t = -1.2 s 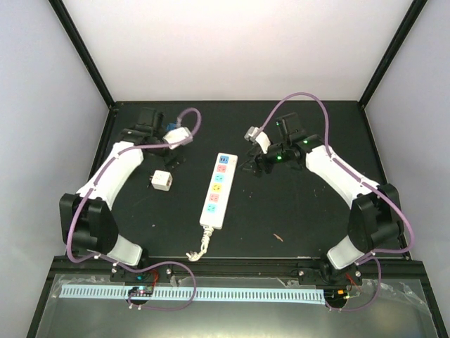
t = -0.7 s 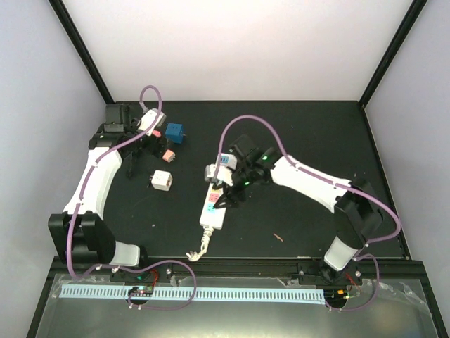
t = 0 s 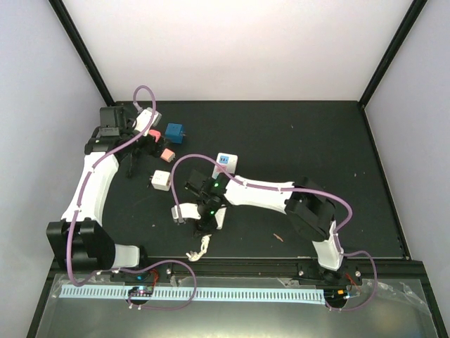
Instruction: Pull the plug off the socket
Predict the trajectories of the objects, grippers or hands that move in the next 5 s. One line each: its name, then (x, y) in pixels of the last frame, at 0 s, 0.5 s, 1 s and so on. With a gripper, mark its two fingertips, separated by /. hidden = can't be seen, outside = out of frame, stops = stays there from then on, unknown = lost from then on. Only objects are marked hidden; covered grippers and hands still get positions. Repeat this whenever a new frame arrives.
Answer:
white power strip: (219, 191) (222, 189) (227, 185) (240, 180) (262, 171) (286, 165) (308, 166) (319, 166) stops
robot's left gripper: (148, 129)/(169, 141) (150, 130)/(171, 142) (150, 129)/(171, 141) (150, 130)/(171, 142) (149, 130)/(170, 142) (149, 129)/(170, 142) (149, 129)/(170, 142) (149, 130)/(170, 142) (142, 110)/(164, 125) (143, 101)/(165, 112) (127, 109)/(150, 112)
robot's right gripper: (195, 238)/(191, 223) (201, 236)/(198, 222) (216, 216)/(214, 198) (226, 204)/(220, 181) (252, 193)/(245, 173) (274, 187)/(270, 167) (296, 188)/(294, 167) (308, 185)/(306, 164) (296, 148)/(299, 125) (281, 114)/(296, 92) (297, 106)/(320, 94)

